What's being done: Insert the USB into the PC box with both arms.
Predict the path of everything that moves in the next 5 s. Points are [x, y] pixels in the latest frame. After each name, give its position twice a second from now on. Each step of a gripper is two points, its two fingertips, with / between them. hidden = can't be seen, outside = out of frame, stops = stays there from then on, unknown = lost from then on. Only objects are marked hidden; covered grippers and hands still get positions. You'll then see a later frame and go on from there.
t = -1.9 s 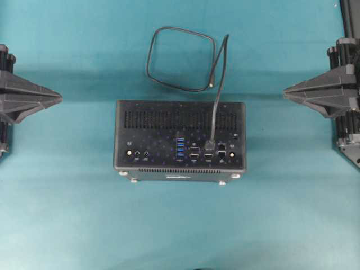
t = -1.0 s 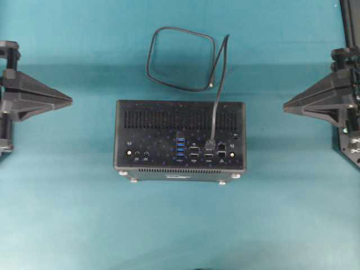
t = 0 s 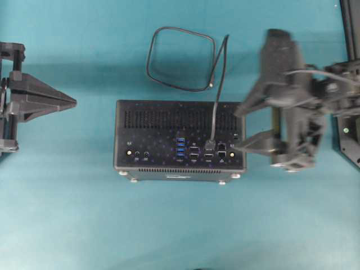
black USB cable plug: [210, 145] [210, 145] [210, 145] [210, 145] [209, 144] [209, 141] [205, 139] [188, 128] [184, 130] [183, 133] [181, 136]
robot's right gripper: [237, 152]/[238, 112] [217, 157]/[219, 117] [208, 160]/[210, 122] [209, 154]/[210, 128] [209, 153]/[210, 130] [210, 147]/[210, 141] [206, 145]/[206, 139] [187, 131]/[187, 125] [181, 131]/[182, 125] [182, 132]/[182, 127] [183, 135]/[183, 130]

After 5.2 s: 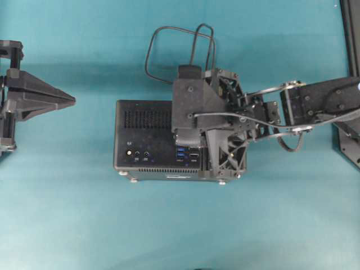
robot's right gripper: [181, 137]/[181, 131] [182, 139]/[182, 133] [186, 141]/[186, 136] [186, 140]/[186, 135] [185, 143]/[185, 137] [184, 147]/[185, 133] [181, 149]/[181, 118] [181, 140]/[181, 123] [182, 137]/[183, 133] [183, 134]/[184, 130] [186, 139]/[186, 135]

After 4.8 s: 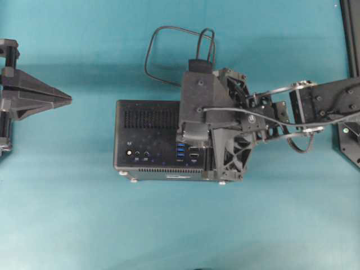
robot's left gripper: [71, 99]/[70, 101] [71, 99]/[70, 101] [71, 99]/[70, 101] [71, 99]/[70, 102] [71, 99]/[70, 102] [71, 99]/[70, 101] [71, 100]/[71, 103] [71, 101]/[70, 103] [63, 105]/[63, 107] [57, 106]/[57, 108] [52, 104]/[52, 107]
robot's right gripper: [185, 137]/[185, 133] [185, 139]/[185, 135] [184, 135]/[184, 131] [182, 141]/[182, 137] [182, 135]/[183, 131] [182, 139]/[182, 135] [181, 145]/[182, 130] [189, 148]/[192, 117] [209, 144]/[212, 112] [246, 139]/[244, 106] [278, 137]/[274, 105]

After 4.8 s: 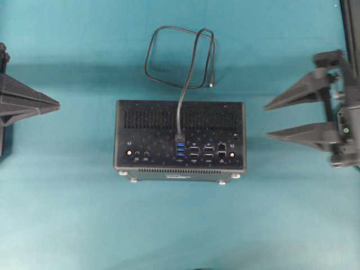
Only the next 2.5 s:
robot's left gripper: [56, 106]/[56, 108] [37, 102]/[37, 105] [37, 103]/[37, 105] [40, 105]/[40, 107] [32, 106]/[31, 108] [25, 105]/[25, 107]
robot's right gripper: [269, 138]/[266, 106] [297, 133]/[291, 100] [309, 130]/[303, 100] [313, 122]/[308, 93] [317, 122]/[312, 93] [318, 127]/[312, 99]

